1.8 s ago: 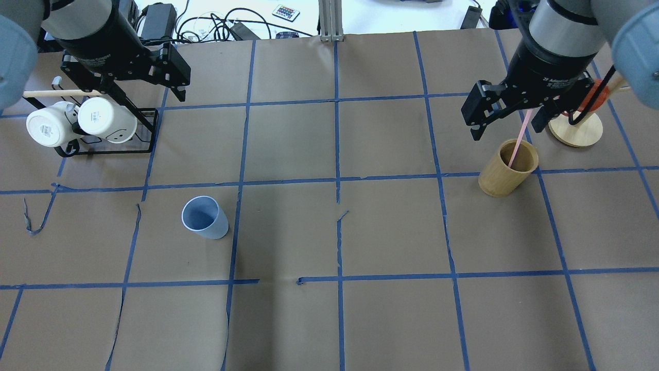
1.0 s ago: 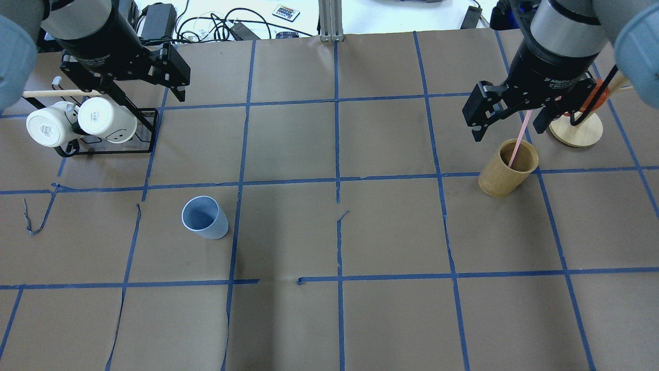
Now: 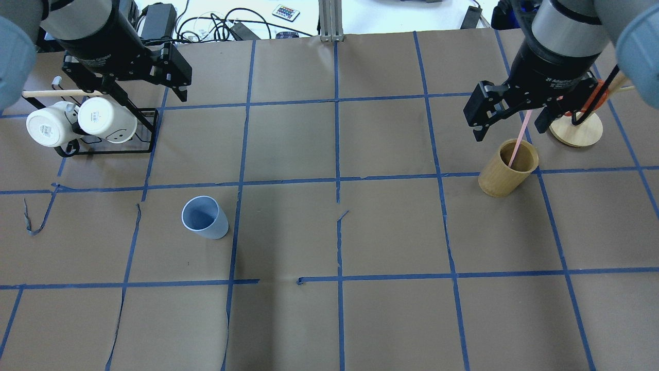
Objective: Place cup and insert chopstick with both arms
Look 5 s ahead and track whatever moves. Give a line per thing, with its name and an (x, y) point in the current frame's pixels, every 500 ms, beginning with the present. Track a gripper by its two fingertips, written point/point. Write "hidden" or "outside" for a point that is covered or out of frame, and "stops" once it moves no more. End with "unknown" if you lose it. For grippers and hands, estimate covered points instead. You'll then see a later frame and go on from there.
light blue cup: (205, 217) (205, 217) (205, 217) (205, 217) (205, 217) (205, 217) (205, 217) (205, 217) (209, 208) (247, 174) (295, 145)
pink chopstick: (519, 141) (519, 141) (519, 141) (519, 141) (519, 141) (519, 141) (519, 141) (519, 141) (521, 141) (521, 135) (523, 120)
robot's left gripper: (128, 102)/(183, 97) (129, 101)/(184, 97) (132, 102)/(185, 97) (140, 135)/(191, 131) (145, 185)/(188, 183) (149, 209)/(188, 206) (156, 214)/(193, 209) (165, 222)/(198, 217) (189, 213)/(192, 213) (229, 176)/(231, 176) (279, 147)/(281, 146)
robot's right gripper: (478, 136)/(535, 129) (479, 136)/(536, 129) (479, 136)/(536, 129) (492, 128)/(550, 125) (513, 108)/(566, 110) (510, 105)/(556, 108) (521, 111)/(552, 114) (523, 107)/(546, 110) (528, 106)/(540, 107) (529, 101)/(533, 102) (537, 77)/(542, 77)

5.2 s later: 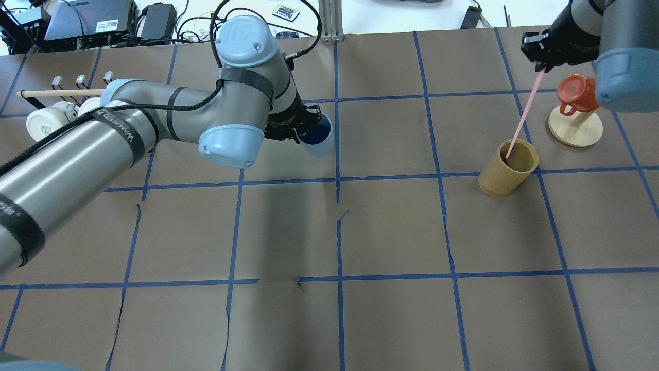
light blue cup: (316, 134) (331, 143) (335, 147) stops
pink chopstick: (525, 111) (523, 89) (498, 78) (457, 78) (399, 74) (364, 76) hidden hidden (338, 122) stops
robot's left gripper: (298, 140)/(300, 139) (315, 147)/(317, 146) (317, 151)/(326, 149) (293, 126)/(322, 118) (215, 103)/(259, 99) (156, 102)/(206, 99) (135, 102)/(188, 98) (132, 107)/(185, 102) (128, 102)/(182, 97) (125, 98)/(180, 93) (123, 98)/(179, 93)
robot's right gripper: (540, 66)/(545, 66) (545, 34)/(550, 34) (508, 20)/(514, 20) (474, 25)/(479, 26) (407, 28)/(411, 29) (363, 39)/(367, 40) (344, 44)/(348, 45) (342, 59)/(346, 60) (332, 56)/(359, 59) (344, 40)/(398, 41) (395, 62)/(451, 62)

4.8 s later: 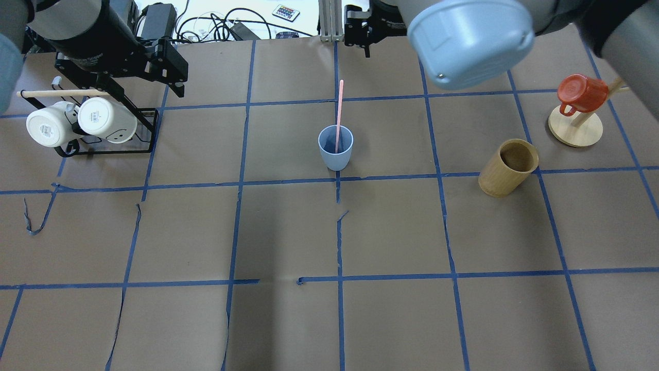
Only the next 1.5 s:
robot's right gripper: (370, 51)/(426, 50) (431, 75)/(487, 74) (498, 96)/(555, 91) (514, 121)/(573, 118)

